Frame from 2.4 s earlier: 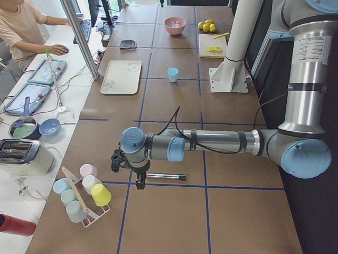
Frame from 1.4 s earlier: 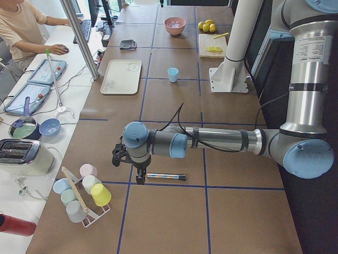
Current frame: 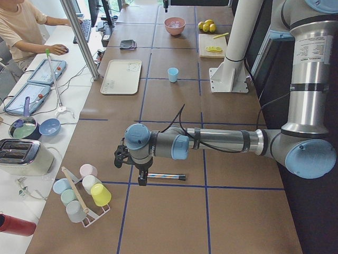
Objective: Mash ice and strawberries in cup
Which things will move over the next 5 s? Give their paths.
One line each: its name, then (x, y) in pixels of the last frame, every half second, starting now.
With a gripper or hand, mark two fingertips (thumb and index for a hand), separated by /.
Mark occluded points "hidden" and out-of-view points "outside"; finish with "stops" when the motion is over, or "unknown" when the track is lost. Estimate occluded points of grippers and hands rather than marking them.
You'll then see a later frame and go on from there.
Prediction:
robot's right gripper: (168, 13)/(166, 9) (176, 18)/(174, 14) (179, 22)/(176, 17) (180, 24)/(177, 20) (181, 25)/(177, 21) (181, 25)/(177, 21) (181, 26)/(178, 22) (181, 26)/(178, 24) (180, 24)/(179, 23) (182, 21)/(180, 20) (178, 22)/(178, 21)

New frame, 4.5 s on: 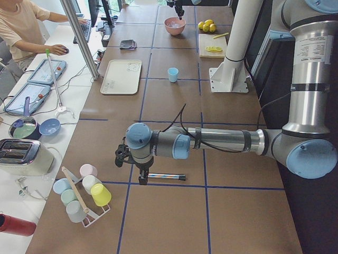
clear ice cube: (181, 19) (176, 21) (177, 38) (179, 57) (179, 65) (177, 68) (175, 70) hidden hidden hidden hidden
hand on the right: (81, 23)/(87, 22) (75, 20)/(81, 18) (75, 20)/(80, 19) stops
robot's right gripper: (182, 21)/(181, 20) (178, 23)/(177, 22) (174, 37)/(174, 36) (178, 60)/(179, 59) (180, 70)/(181, 69) (176, 71)/(177, 70) (176, 72)/(178, 70) (176, 72)/(179, 67) (172, 56)/(175, 53) (173, 37)/(175, 34) (174, 23)/(175, 19)

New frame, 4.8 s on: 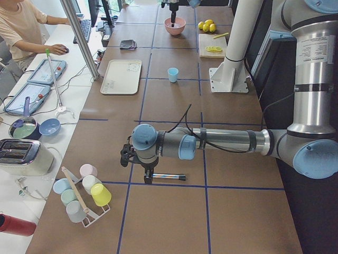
hand on the left: (61, 47)/(67, 49) (64, 41)/(70, 43) (67, 36)/(73, 38) (70, 33)/(75, 34) (66, 38)/(72, 39) (63, 43)/(69, 45) (61, 47)/(67, 48) stops
robot's right gripper: (174, 28)/(175, 24) (174, 19)/(176, 15) (173, 20)/(175, 16) (173, 23)/(174, 18) (174, 25)/(175, 21) (174, 25)/(175, 22) (174, 26)/(175, 22) (174, 25)/(175, 24) (172, 22)/(172, 21) (166, 23)/(166, 22) (168, 44)/(169, 44)

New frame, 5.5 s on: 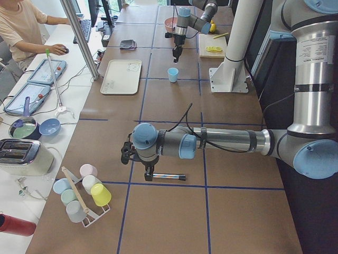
robot's right gripper: (176, 64)/(178, 64) (177, 69)/(179, 68) (176, 70)/(178, 69) (174, 68)/(178, 67) (169, 51)/(173, 49) (173, 35)/(174, 32) (176, 26)/(175, 21) (179, 25)/(174, 21) (181, 27)/(176, 23) stops

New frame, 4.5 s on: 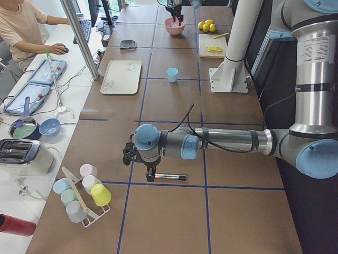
hand on the left: (60, 46)/(66, 48) (60, 46)/(66, 48) (61, 46)/(67, 48) (61, 46)/(67, 48) (60, 46)/(67, 48) (60, 47)/(67, 49) (60, 47)/(67, 49) (60, 47)/(67, 49) (60, 47)/(65, 48) (58, 46)/(63, 45) (56, 45)/(60, 42)
robot's left gripper: (153, 177)/(155, 158) (153, 176)/(155, 157) (153, 176)/(155, 157) (153, 176)/(155, 157) (153, 175)/(155, 156) (153, 175)/(155, 156) (154, 175)/(158, 157) (159, 167)/(163, 149) (162, 160)/(165, 143) (164, 153)/(164, 137) (168, 149)/(168, 135)
robot's right gripper: (181, 26)/(176, 23) (181, 27)/(176, 24) (180, 28)/(175, 25) (178, 28)/(176, 26) (176, 24)/(175, 23) (170, 27)/(169, 26) (169, 47)/(170, 46) (172, 66)/(173, 65) (173, 73)/(174, 72) (172, 69)/(175, 65) (168, 50)/(172, 47)

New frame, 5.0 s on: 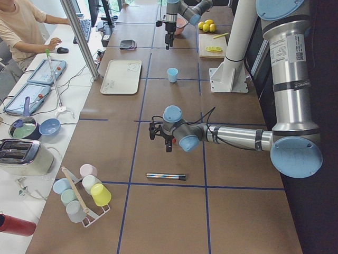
red strawberry: (173, 141) (173, 141) (173, 139) (173, 137) (172, 119) (171, 92) (169, 66) (170, 68) hidden hidden hidden
hand on the left: (57, 44)/(62, 41) (41, 52)/(43, 54) (36, 54)/(38, 57) (39, 50)/(41, 53) (42, 48)/(44, 51) (44, 48)/(47, 51) (46, 48)/(49, 50) (37, 47)/(41, 49) (47, 47)/(52, 48) (58, 47)/(64, 48) (60, 47)/(66, 48)
hand on the right: (75, 23)/(80, 22) outside outside outside outside outside outside outside outside (64, 22)/(69, 20) (62, 25)/(66, 23)
robot's left gripper: (168, 150)/(167, 136) (173, 147)/(172, 134) (175, 147)/(174, 134) (175, 143)/(175, 138) (172, 117)/(172, 112) (173, 78)/(173, 75) (170, 68)/(170, 65) (171, 70)/(171, 67) (174, 72)/(174, 68) (174, 74)/(174, 67) (175, 87)/(177, 80)
robot's right gripper: (168, 51)/(172, 48) (169, 47)/(171, 43) (169, 47)/(172, 43) (169, 47)/(172, 43) (170, 46)/(172, 43) (173, 43)/(174, 39) (176, 40)/(176, 36) (176, 39)/(177, 35) (176, 39)/(176, 35) (176, 39)/(176, 35) (174, 32)/(175, 28)

